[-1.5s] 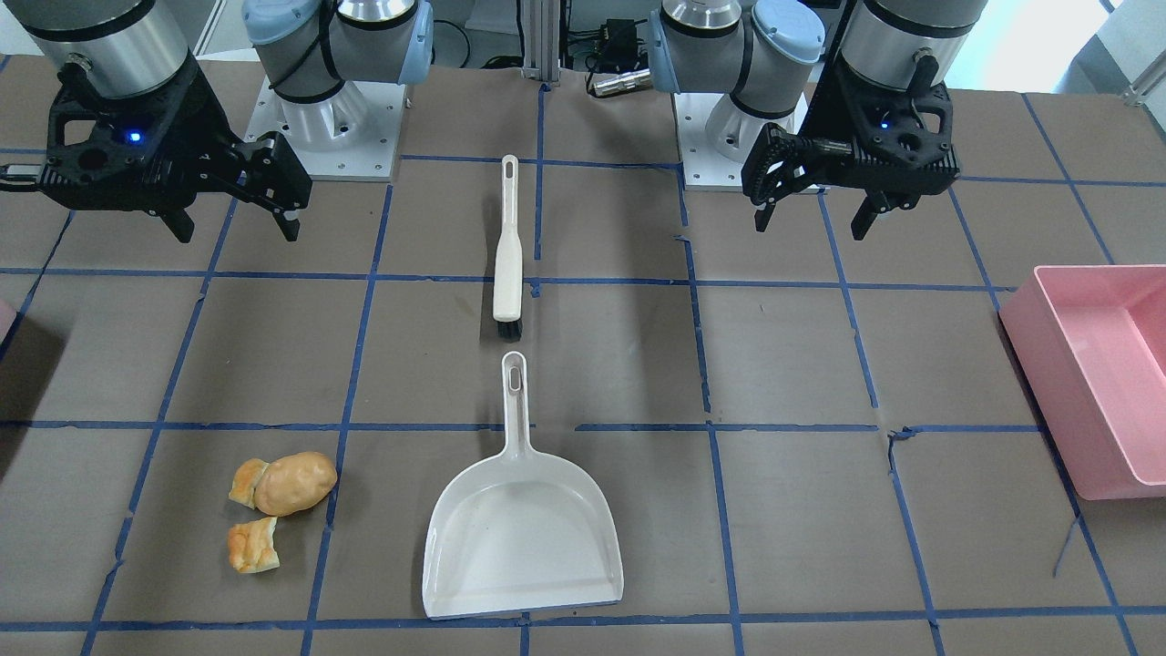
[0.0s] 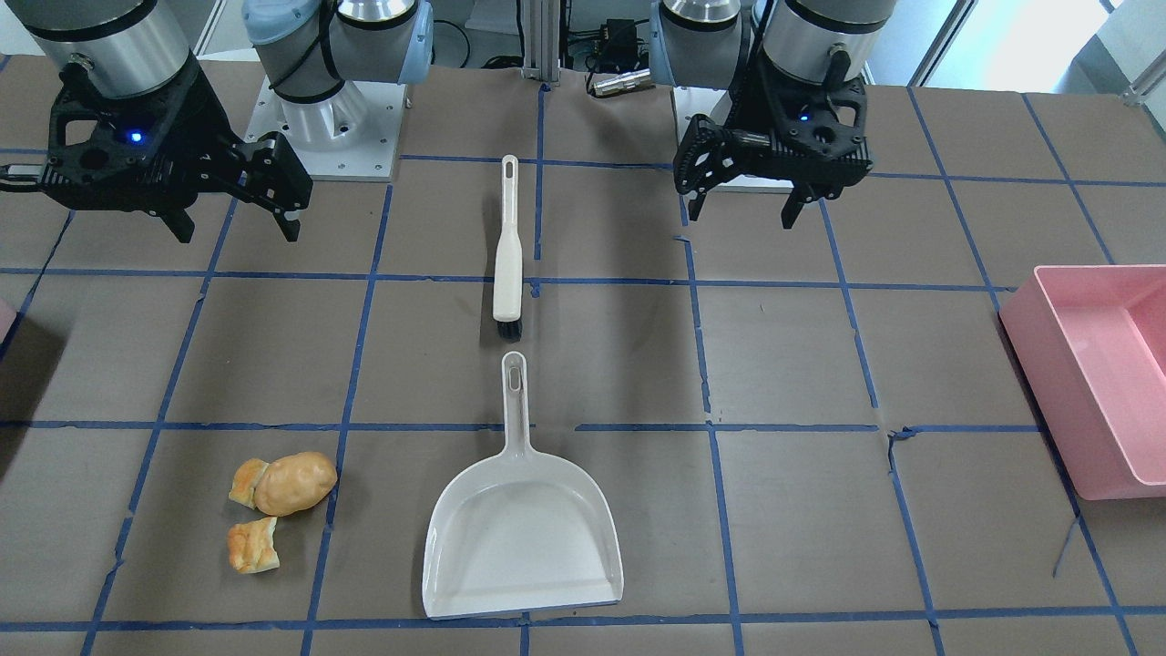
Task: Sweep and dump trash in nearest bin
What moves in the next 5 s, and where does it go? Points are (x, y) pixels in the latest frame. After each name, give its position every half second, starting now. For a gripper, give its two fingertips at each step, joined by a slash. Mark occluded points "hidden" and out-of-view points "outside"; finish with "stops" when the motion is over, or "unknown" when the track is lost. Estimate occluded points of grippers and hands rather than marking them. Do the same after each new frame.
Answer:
robot's left gripper: (781, 223)/(697, 216) (702, 208)/(622, 196) (637, 200)/(564, 189) (598, 216)/(532, 207) (563, 226)/(500, 223) (541, 231)/(480, 228) (541, 222)/(483, 219) (542, 217)/(485, 216) (533, 204)/(477, 203) stops

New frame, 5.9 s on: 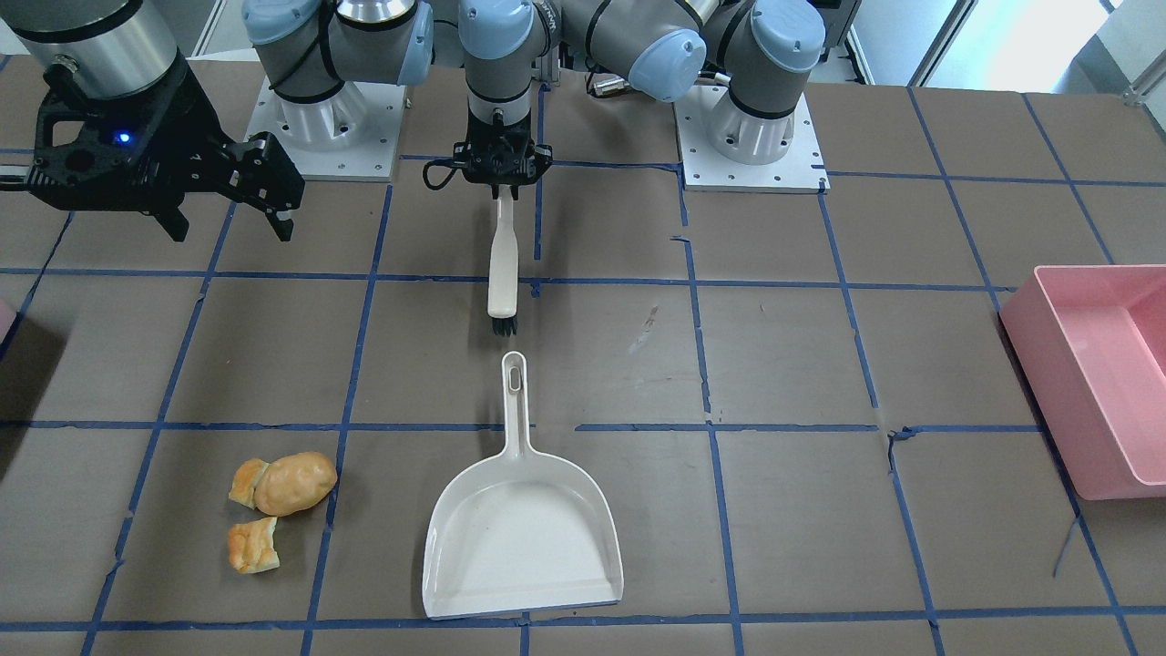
white hand brush with black bristles: (503, 251) (564, 257) (625, 264) (686, 270) (776, 307) stops
white plastic dustpan: (521, 519) (521, 519) (521, 519) (521, 519) (521, 519) (521, 519) (521, 519) (522, 519) (524, 519) (521, 526) (405, 536)
robot's left gripper: (514, 198)/(497, 198) (526, 159)/(509, 158) (568, 134)/(549, 132) (702, 183)/(680, 179) (803, 220)/(781, 216) (808, 218)/(786, 214) (807, 212)/(785, 207) stops
robot's right gripper: (286, 235)/(189, 236) (282, 248)/(184, 249) (332, 285)/(238, 289) (465, 380)/(387, 386) (543, 405)/(471, 415) (548, 388)/(480, 397) (541, 397)/(481, 405) (540, 398)/(486, 405) (527, 403)/(503, 406) (519, 406)/(495, 410) (413, 404)/(385, 410)

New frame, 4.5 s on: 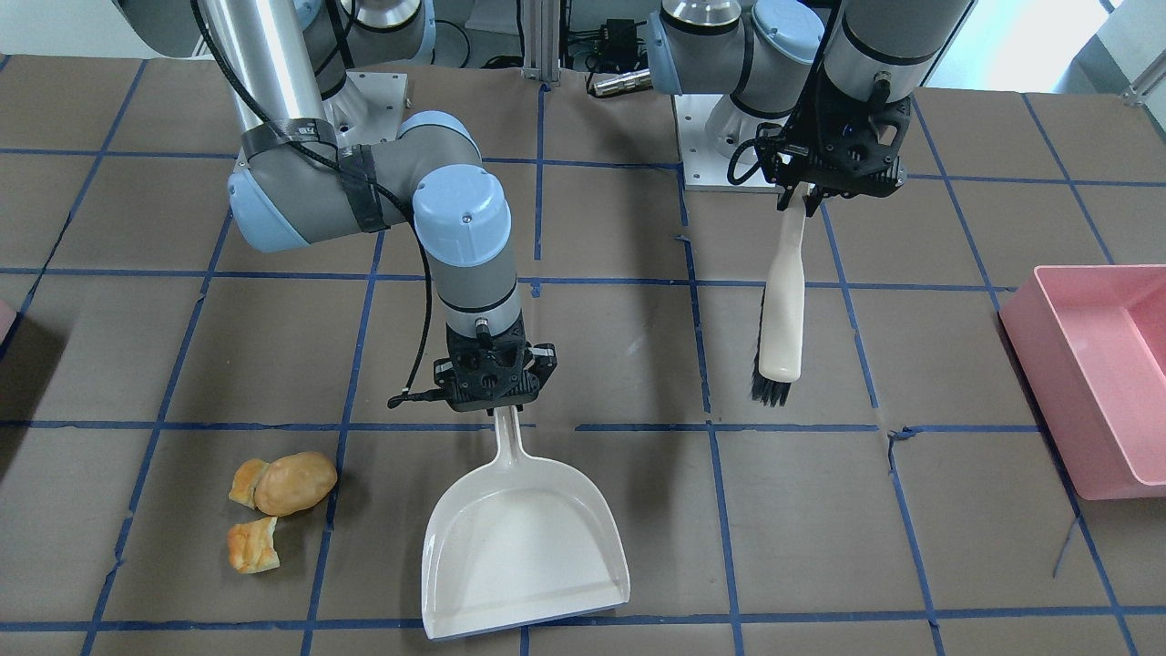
white hand brush with black bristles: (783, 302) (778, 302) (739, 330) (695, 360) (599, 380) (501, 400) (403, 420) (370, 438) (344, 452) (322, 459) (296, 465)
white plastic dustpan: (521, 527) (397, 537) (251, 520) (103, 502) (97, 502) (94, 503) (91, 505) (108, 501) (124, 498) (135, 499) (142, 496)
brown oval bread roll: (295, 483) (295, 483) (295, 483) (295, 483) (295, 483) (295, 483) (295, 483) (293, 483) (287, 483) (270, 483) (248, 485)
small bread scrap: (248, 481) (248, 481) (248, 481) (248, 481) (248, 481) (248, 481) (248, 481) (248, 481) (244, 480) (231, 475) (213, 471)
robot's left gripper: (803, 210)/(781, 206) (798, 210)/(776, 205) (794, 218)/(772, 214) (721, 254)/(697, 251) (552, 312)/(528, 310) (453, 318)/(431, 318) (411, 334)/(392, 336) (381, 362)/(362, 366) (357, 367)/(337, 369) (345, 374)/(326, 375) (326, 383)/(306, 384)
robot's right gripper: (517, 407)/(493, 411) (401, 403)/(373, 410) (172, 394)/(142, 410) outside outside outside outside outside outside outside outside

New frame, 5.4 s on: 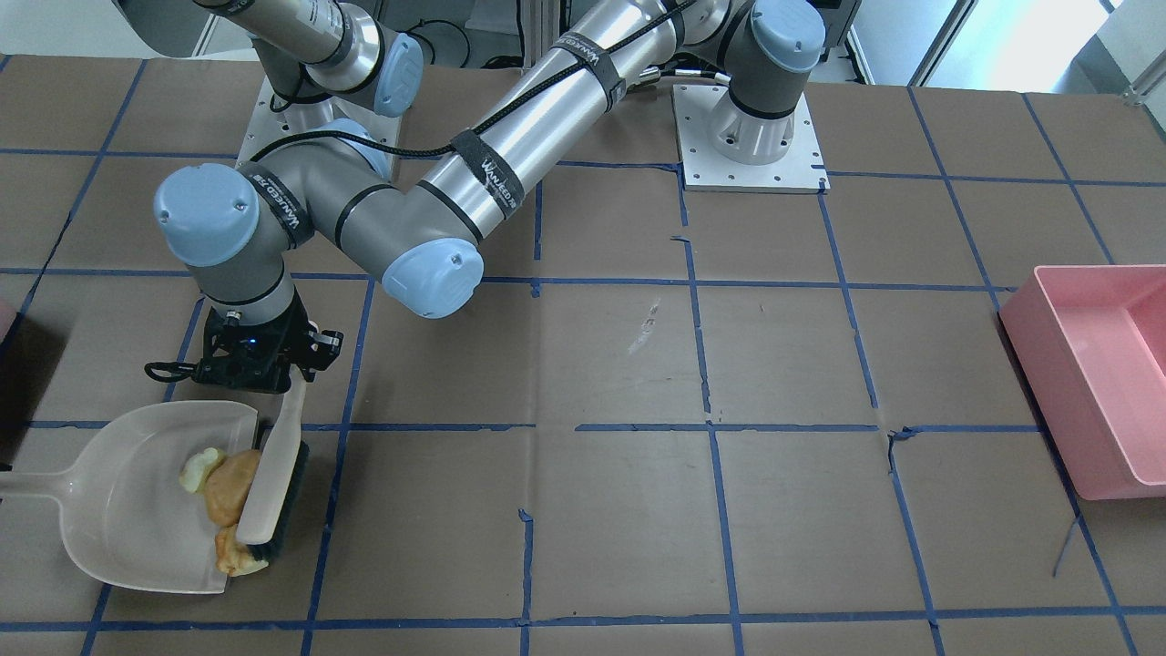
white hand brush with black bristles: (277, 470) (243, 447) (209, 423) (176, 400) (275, 416) (378, 434) (446, 415) (480, 359) (514, 304) (536, 268) (540, 257)
white plastic dustpan: (148, 494) (149, 496) (151, 497) (153, 499) (123, 503) (92, 507) hidden hidden hidden hidden hidden
brown oval bread roll: (231, 487) (216, 483) (201, 479) (186, 476) (153, 476) (119, 477) hidden hidden hidden hidden hidden
torn bread chunk: (239, 550) (227, 556) (216, 561) (204, 567) (148, 573) (92, 580) hidden hidden hidden hidden hidden
small bread scrap: (200, 468) (184, 471) (167, 473) (150, 476) (118, 471) (85, 467) hidden hidden hidden hidden hidden
robot's left gripper: (311, 380)/(291, 378) (289, 369)/(269, 366) (253, 351)/(233, 345) (247, 325)/(228, 318) (315, 331)/(295, 326) (415, 349)/(393, 346) (523, 310)/(501, 310) (569, 241)/(549, 243) (552, 207)/(534, 208) (539, 201)/(522, 201) (554, 188)/(538, 188)
robot's right gripper: outside (0, 483)/outside (5, 484)/outside (4, 485)/outside outside outside outside outside outside outside outside

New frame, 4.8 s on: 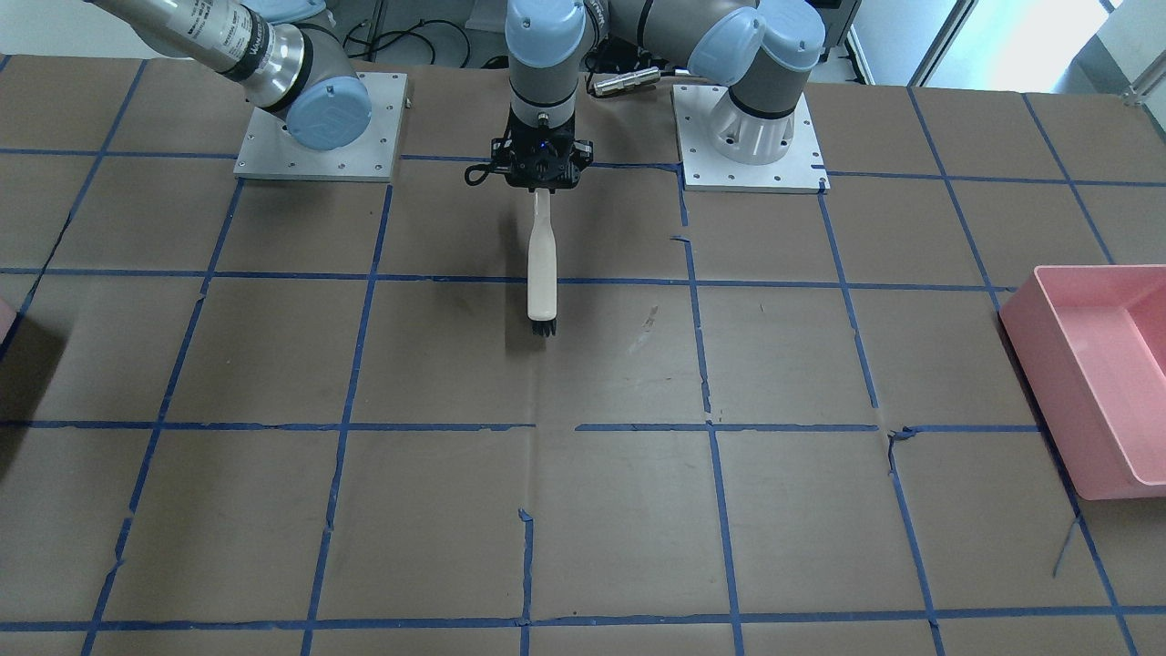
white hand brush with black bristles: (541, 259) (538, 253) (534, 248) (530, 242) (532, 246) (534, 248) (535, 250) (533, 250) (525, 246) stops
white plastic dustpan: hidden hidden hidden hidden hidden hidden hidden (53, 430) (155, 493) (264, 549) (392, 561)
robot's right gripper: outside outside outside outside outside outside outside outside (123, 336)/(89, 341) (284, 404)/(254, 408) (397, 425)/(369, 428)

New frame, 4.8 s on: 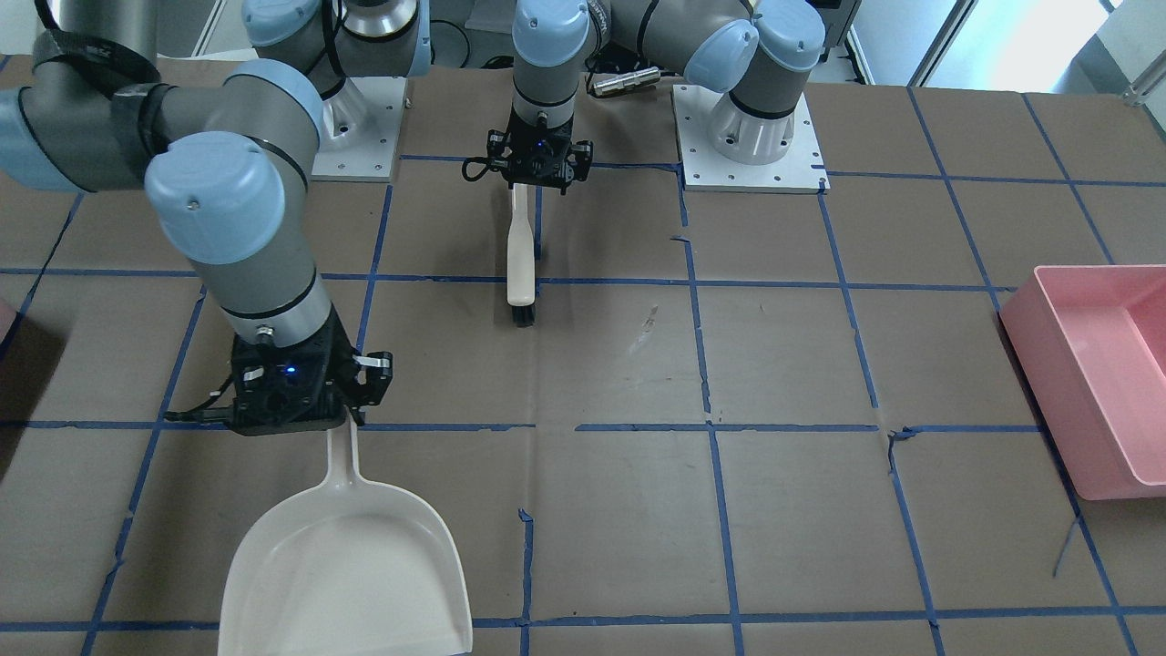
white plastic dustpan: (346, 565) (452, 556) (503, 549) (541, 541) (538, 531) (536, 526) stops
robot's left gripper: (559, 193)/(514, 189) (561, 187)/(502, 180) (594, 167)/(529, 155) (682, 168)/(610, 156) (744, 175)/(666, 167) (809, 203)/(728, 199) (859, 257)/(775, 252) (861, 276)/(776, 271) (878, 278)/(788, 272) (857, 275)/(766, 265) (831, 270)/(741, 258)
robot's right gripper: (360, 420)/(330, 423) (457, 425)/(430, 429) (521, 426)/(496, 430) (539, 418)/(514, 422) (534, 406)/(510, 409) (536, 405)/(512, 407) (537, 405)/(513, 407) (547, 406)/(502, 410) (523, 397)/(447, 401) (353, 299)/(260, 300) (300, 253)/(203, 253)

